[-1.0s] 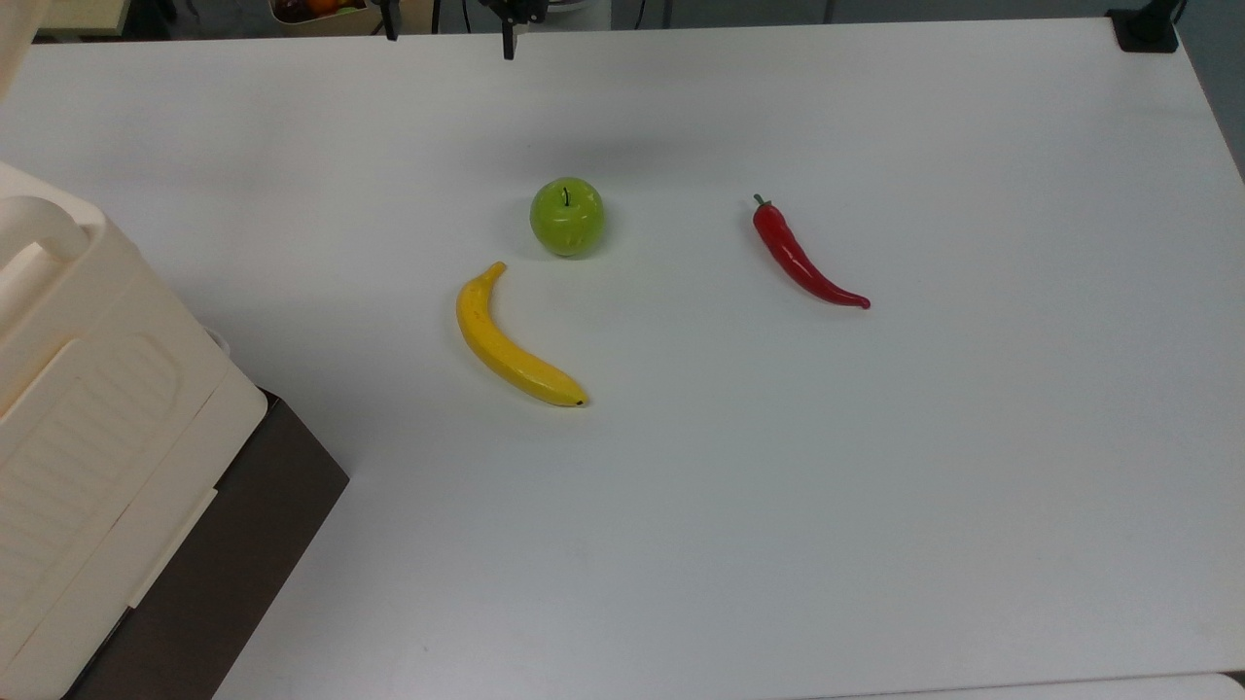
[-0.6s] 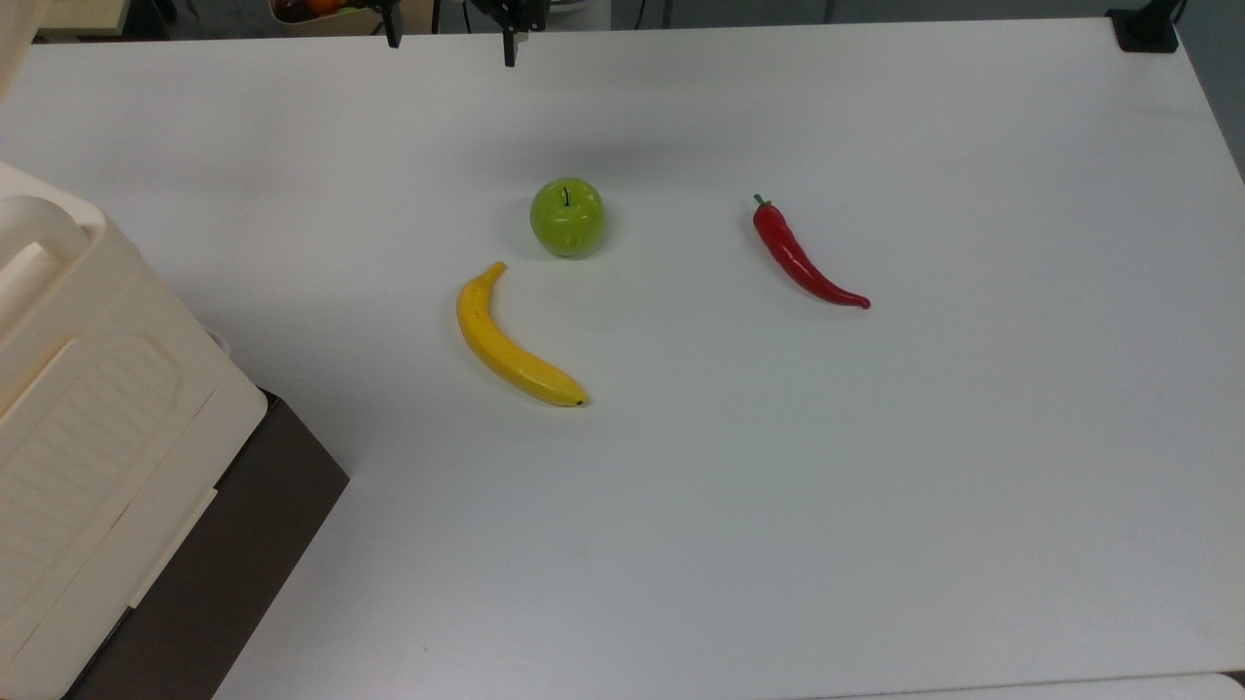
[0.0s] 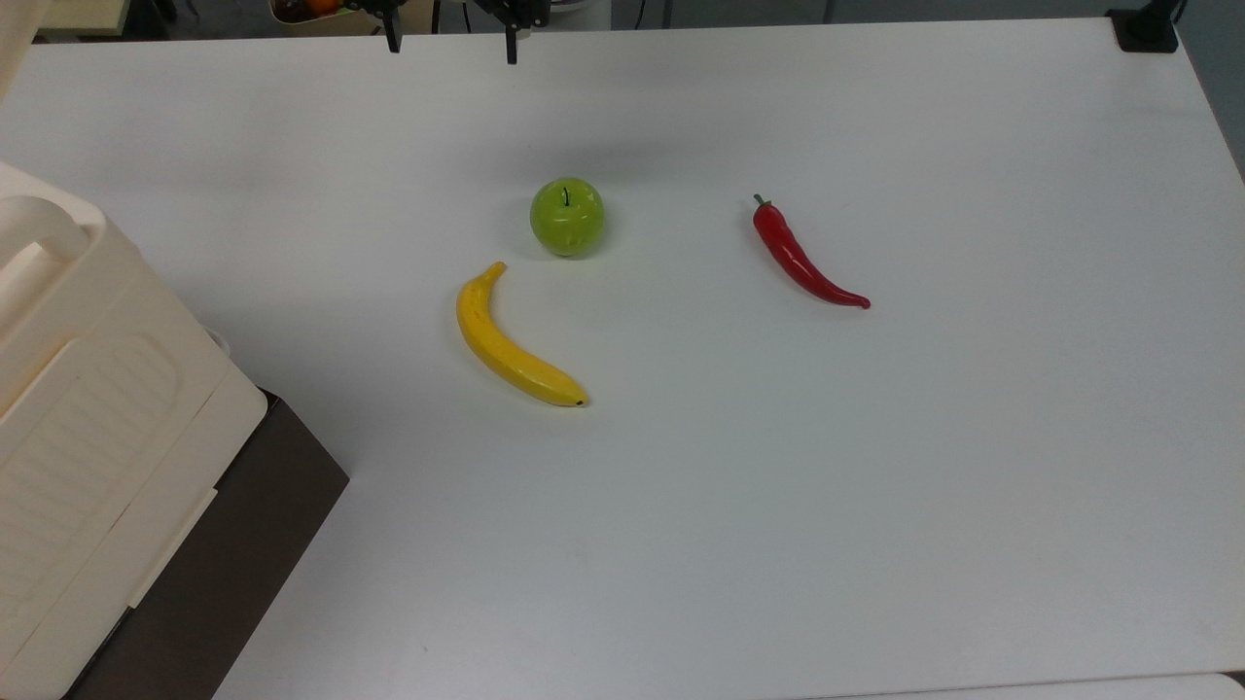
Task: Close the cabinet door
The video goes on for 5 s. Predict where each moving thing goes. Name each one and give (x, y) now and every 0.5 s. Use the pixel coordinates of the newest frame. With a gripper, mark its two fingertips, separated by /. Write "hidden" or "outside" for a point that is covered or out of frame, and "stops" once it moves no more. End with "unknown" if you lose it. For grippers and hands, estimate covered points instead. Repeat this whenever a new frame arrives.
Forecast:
cream cabinet door: (16, 35) (16, 35) (16, 35) (16, 35) (16, 35) (16, 35) (21, 40) (46, 59) (101, 91) hidden hidden
gripper: (404, 46)/(510, 57) (444, 62)/(470, 65) (414, 52)/(415, 52) outside outside outside outside outside (4, 30)/(5, 30) outside outside

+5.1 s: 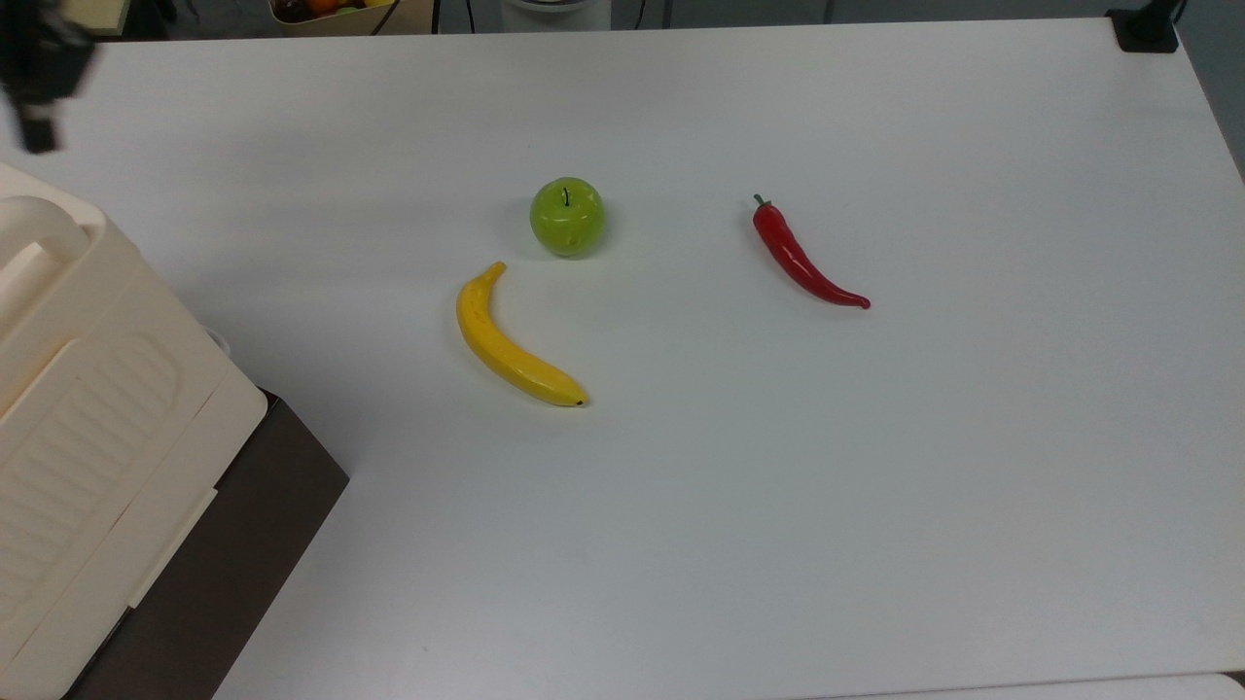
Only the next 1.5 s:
gripper: (36, 147)/(39, 149) (337, 120)/(341, 121) (489, 41)/(493, 41) (486, 42)/(497, 42)

